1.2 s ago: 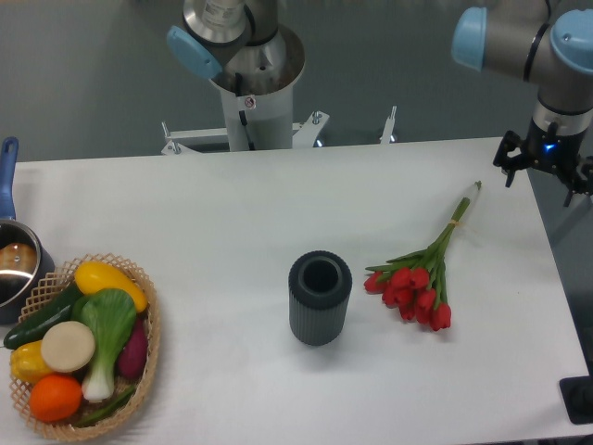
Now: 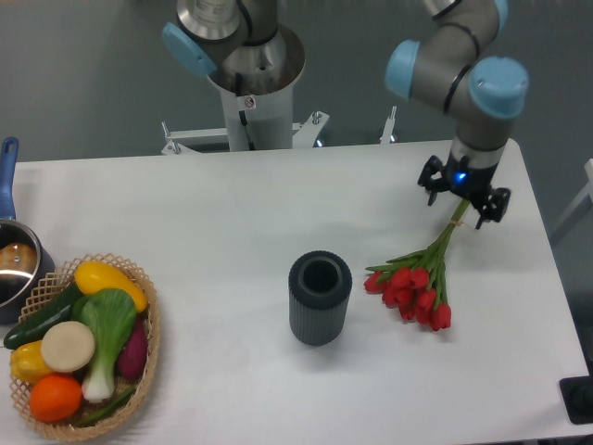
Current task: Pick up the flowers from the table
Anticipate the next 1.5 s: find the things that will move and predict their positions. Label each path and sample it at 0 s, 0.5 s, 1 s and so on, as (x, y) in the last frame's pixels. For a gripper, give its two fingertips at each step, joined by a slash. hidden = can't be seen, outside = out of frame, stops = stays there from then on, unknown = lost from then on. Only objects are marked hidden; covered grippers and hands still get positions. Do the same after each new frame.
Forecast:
robot gripper: (430, 205)/(478, 228) (412, 235)/(459, 260) (419, 252)/(444, 265) (424, 261)/(436, 266)

